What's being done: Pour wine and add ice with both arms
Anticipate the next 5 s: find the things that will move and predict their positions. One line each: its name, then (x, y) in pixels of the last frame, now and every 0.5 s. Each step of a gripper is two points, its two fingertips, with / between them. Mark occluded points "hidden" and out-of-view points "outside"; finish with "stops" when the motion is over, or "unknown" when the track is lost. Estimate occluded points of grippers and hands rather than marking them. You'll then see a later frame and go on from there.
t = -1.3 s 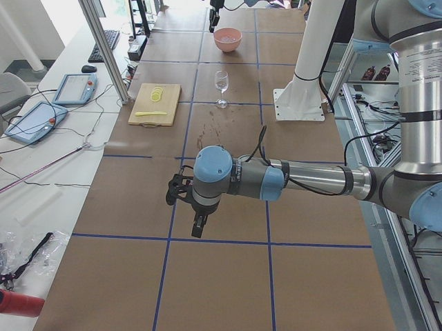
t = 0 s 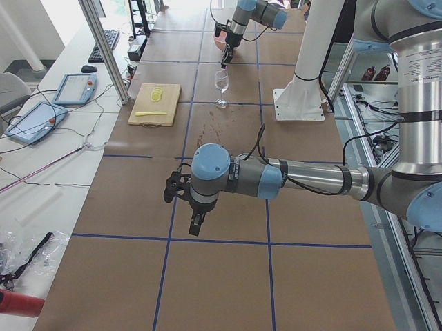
ice cube: (223, 68) (223, 70) (223, 71) (222, 72) (222, 82) (222, 87) stops
robot's left gripper: (195, 230)/(203, 206) (195, 231)/(203, 206) (195, 231)/(203, 206) (195, 231)/(203, 206) (195, 231)/(203, 206) (195, 231)/(203, 206) (197, 232)/(204, 208) (201, 236)/(208, 211) (208, 238)/(214, 213) stops
robot's right gripper: (222, 68)/(222, 66) (224, 72)/(224, 69) (223, 72)/(223, 70) (222, 72)/(222, 69) (223, 74)/(222, 66) (222, 71)/(220, 62) (215, 58)/(212, 48) (212, 35)/(207, 27) (219, 19)/(217, 12) (228, 8)/(227, 0) (232, 8)/(232, 2)

